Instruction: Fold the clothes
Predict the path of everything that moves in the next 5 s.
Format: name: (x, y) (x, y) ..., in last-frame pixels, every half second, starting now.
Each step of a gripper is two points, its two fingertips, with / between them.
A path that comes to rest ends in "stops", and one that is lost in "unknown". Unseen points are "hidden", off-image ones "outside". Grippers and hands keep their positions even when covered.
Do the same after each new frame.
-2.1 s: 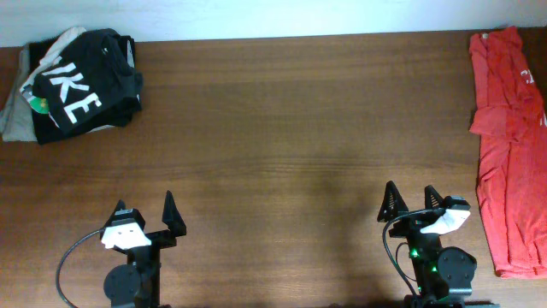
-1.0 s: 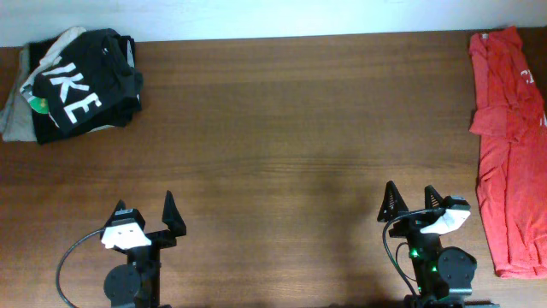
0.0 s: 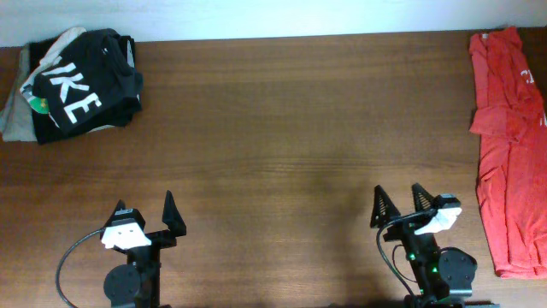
red T-shirt: (514, 160) (514, 160) (514, 160) (514, 160) (514, 160) (514, 160) (514, 160) (505, 152) (407, 151) (305, 157) (295, 161)
robot's right gripper: (377, 187)/(412, 184) (366, 194)/(399, 185) (376, 186)/(412, 177) (413, 143)/(461, 146) (473, 66)/(519, 80) (475, 113)/(502, 120) (473, 123)/(485, 126) (474, 93)/(474, 93) (302, 75)/(302, 75) (189, 139)/(205, 128) (290, 104)/(327, 104)

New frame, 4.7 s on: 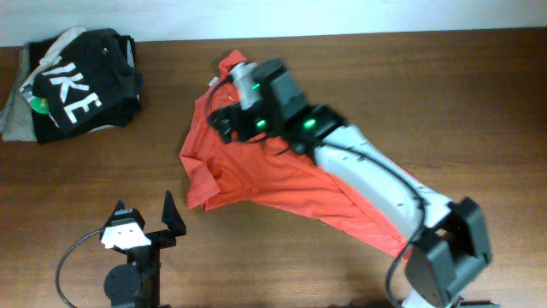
robot's right gripper: (214, 116)/(247, 102) (305, 122)/(341, 125) (303, 125)/(338, 126) (288, 88)/(323, 85) (274, 108)/(300, 104) (266, 118)/(290, 114) (265, 118)/(288, 114) (275, 114)/(296, 113) (275, 114)/(291, 113) (276, 116)/(286, 115) (275, 107)/(298, 105)

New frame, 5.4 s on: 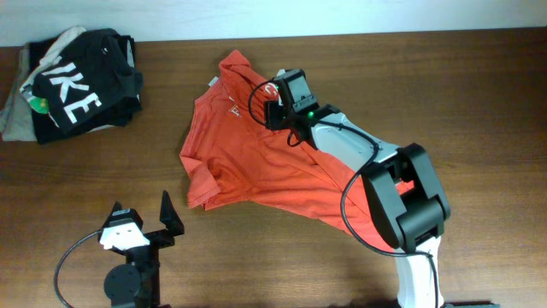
red T-shirt: (295, 161) (295, 161) (295, 160) (295, 159) (304, 151) (308, 153) stops
robot's left gripper: (119, 205)/(162, 193) (119, 205)/(162, 193) (119, 205)/(162, 193) (119, 205)/(162, 193) (119, 205)/(162, 193) (119, 205)/(162, 193) (119, 205)/(162, 193) (153, 186)/(195, 195) (181, 150)/(211, 156) (182, 155)/(223, 161) (186, 186)/(225, 187)
robot's right gripper: (266, 111)/(288, 108) (269, 118)/(281, 116) (276, 111)/(276, 111) (282, 100)/(283, 100) (339, 44)/(341, 44) (385, 58)/(422, 69) (400, 82)/(441, 103) (348, 120)/(385, 141) stops

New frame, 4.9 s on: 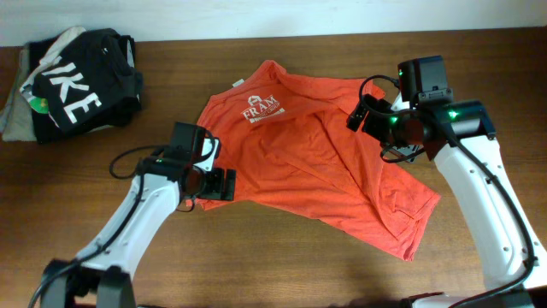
robot's left gripper: (194, 183)/(232, 186) (187, 181)/(226, 185) (187, 185)/(207, 186) (188, 174)/(200, 175) (192, 159)/(192, 159) (162, 165)/(162, 165) (166, 166)/(166, 166) (167, 166)/(167, 166) (167, 166)/(167, 166) (173, 166)/(173, 166) (174, 169)/(174, 169)
robot's right gripper: (349, 119)/(385, 141) (352, 119)/(389, 140) (352, 119)/(389, 140) (352, 119)/(389, 140) (355, 127)/(393, 149) (353, 186)/(393, 207) (351, 183)/(387, 202) (379, 191)/(379, 191) (426, 118)/(440, 126) (405, 126)/(432, 156) (406, 144)/(438, 177)

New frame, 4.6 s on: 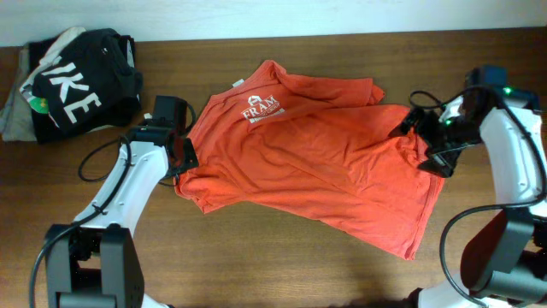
red T-shirt: (316, 155) (316, 155) (316, 155) (316, 155) (316, 155) (316, 155) (316, 155) (315, 153) (303, 148) (273, 179) (304, 161)
robot's left gripper: (174, 166)/(174, 166) (174, 169)/(174, 169) (174, 169)/(174, 169) (174, 168)/(174, 168) (176, 167)/(176, 167) (176, 167)/(176, 167) (177, 167)/(177, 167) (177, 167)/(177, 167) (149, 133)/(149, 133) (26, 109)/(26, 109) (107, 11)/(107, 11)
robot's right gripper: (391, 135)/(418, 165) (407, 159)/(441, 191) (388, 199)/(420, 230) (367, 216)/(402, 240) (382, 234)/(409, 261) (396, 236)/(417, 262) (395, 243)/(410, 264) (407, 255)/(408, 256) (447, 178)/(447, 178) (536, 141)/(536, 141) (483, 20)/(483, 20)

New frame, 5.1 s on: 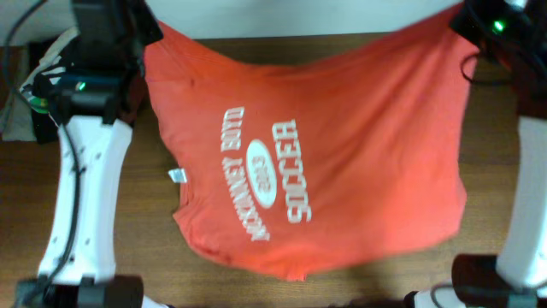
red T-shirt: (312, 152) (286, 91) (296, 89) (316, 115) (316, 132) (316, 139) (315, 141) (313, 136) (312, 130) (313, 126) (314, 125)
robot's left gripper: (122, 9)/(122, 9) outside (149, 92)/(149, 92) (166, 120)/(166, 120) (155, 174)/(155, 174) (167, 194)/(167, 194) (164, 215)/(164, 215) (188, 155)/(188, 155) (193, 111)/(193, 111) (192, 88)/(192, 88) (191, 89)/(193, 88)
robot's right gripper: outside (545, 1)/(545, 2) (435, 115)/(435, 115) (480, 155)/(480, 155) (468, 182)/(468, 182) (460, 204)/(460, 204) (459, 200)/(459, 200) (460, 180)/(461, 180) (449, 180)/(450, 180) (446, 173)/(447, 173) (433, 155)/(436, 157)

